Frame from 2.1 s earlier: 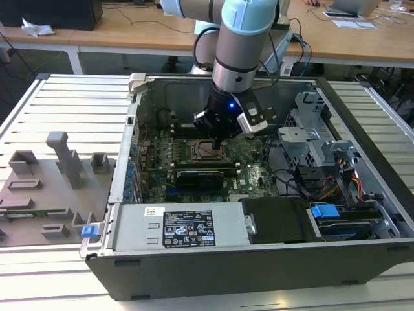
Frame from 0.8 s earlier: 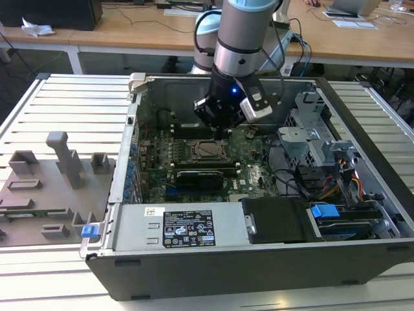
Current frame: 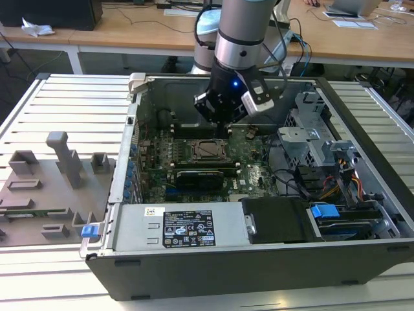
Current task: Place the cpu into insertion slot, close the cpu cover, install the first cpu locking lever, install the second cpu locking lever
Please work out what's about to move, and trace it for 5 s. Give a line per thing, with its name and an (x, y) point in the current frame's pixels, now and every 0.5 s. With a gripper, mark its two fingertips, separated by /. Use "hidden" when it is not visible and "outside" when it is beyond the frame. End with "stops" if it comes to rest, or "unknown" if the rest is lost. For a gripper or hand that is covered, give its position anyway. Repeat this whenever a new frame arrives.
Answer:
gripper: (218, 134)/(218, 134) (219, 131)/(218, 131) (219, 129)/(219, 129) (219, 129)/(219, 129) (219, 129)/(219, 129) (219, 131)/(219, 131) (220, 135)/(219, 135) (220, 139)/(220, 139) (220, 142)/(220, 142) (220, 148)/(220, 148) (217, 150)/(216, 150)

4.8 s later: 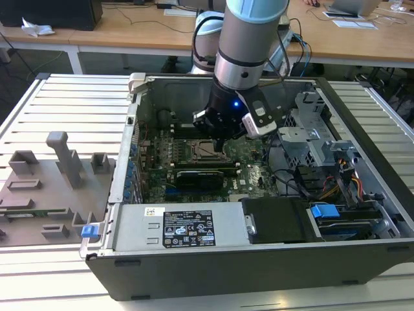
metal CPU locking lever: (224, 152) (220, 153) (216, 155) (212, 157) (211, 159) stops
gripper: (218, 149)/(218, 149) (213, 152)/(213, 152) (205, 156)/(204, 156) (200, 159)/(200, 159) (194, 160)/(194, 160) (191, 161)/(191, 161) (190, 160)/(190, 160) (190, 160)/(190, 160) (195, 153)/(194, 153) (202, 150)/(201, 151) (202, 150)/(202, 150)

